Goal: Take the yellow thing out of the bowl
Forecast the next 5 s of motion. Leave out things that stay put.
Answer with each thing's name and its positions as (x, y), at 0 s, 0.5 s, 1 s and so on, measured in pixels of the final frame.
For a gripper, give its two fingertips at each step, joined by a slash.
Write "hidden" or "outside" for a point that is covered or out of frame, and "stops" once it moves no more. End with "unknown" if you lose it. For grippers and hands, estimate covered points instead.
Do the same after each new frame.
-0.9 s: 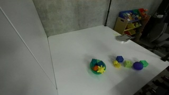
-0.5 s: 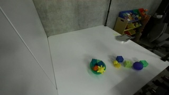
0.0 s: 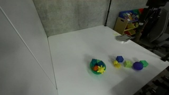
yellow spiky toy: (101, 70) (101, 70) (101, 70) (101, 70) (101, 70) (101, 70) (102, 70) (101, 68) (104, 61) (116, 55) (126, 53)
gripper: (147, 28)/(140, 30) (128, 38)/(121, 41) (116, 50)/(109, 53) (111, 59)/(103, 62) (110, 60)/(102, 62) (108, 65)/(101, 68) (106, 69)/(101, 72) (104, 69)/(101, 71) (106, 61)/(103, 63) (119, 55)/(116, 56) (129, 53)/(126, 54)

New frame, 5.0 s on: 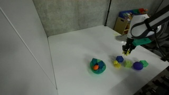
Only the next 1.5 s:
yellow spiky toy: (126, 53) (128, 57) stops
gripper: (129, 53)/(126, 54) (133, 50)/(125, 52) (140, 46)/(132, 48) (147, 39)/(138, 42)

